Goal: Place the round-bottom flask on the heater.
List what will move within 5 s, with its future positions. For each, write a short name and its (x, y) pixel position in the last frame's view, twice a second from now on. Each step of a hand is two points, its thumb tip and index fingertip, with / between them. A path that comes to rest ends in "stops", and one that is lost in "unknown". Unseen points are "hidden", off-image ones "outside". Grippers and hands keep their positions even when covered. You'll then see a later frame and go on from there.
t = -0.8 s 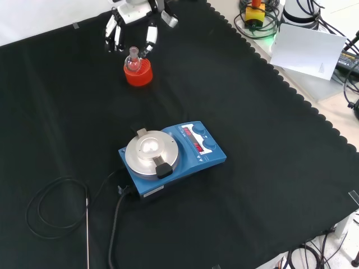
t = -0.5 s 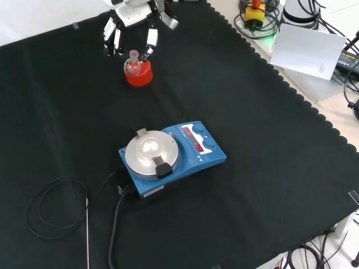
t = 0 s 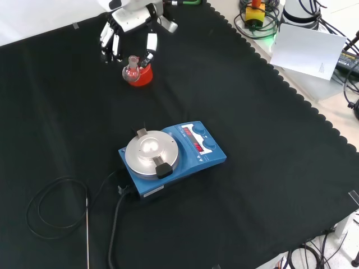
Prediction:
clear round-bottom flask: (132, 70) (132, 87) (137, 107) (145, 118) (149, 128) (152, 135) (152, 136) (152, 137) (151, 139) (150, 141) (150, 143)
five-fingered robot hand: (140, 65)/(123, 62) (141, 82)/(124, 80) (146, 102)/(129, 101) (154, 112)/(137, 113) (159, 122)/(141, 125) (161, 128)/(144, 132) (161, 128)/(144, 133) (161, 130)/(143, 134) (160, 131)/(142, 135) (159, 133)/(140, 138) (163, 132)/(131, 140)

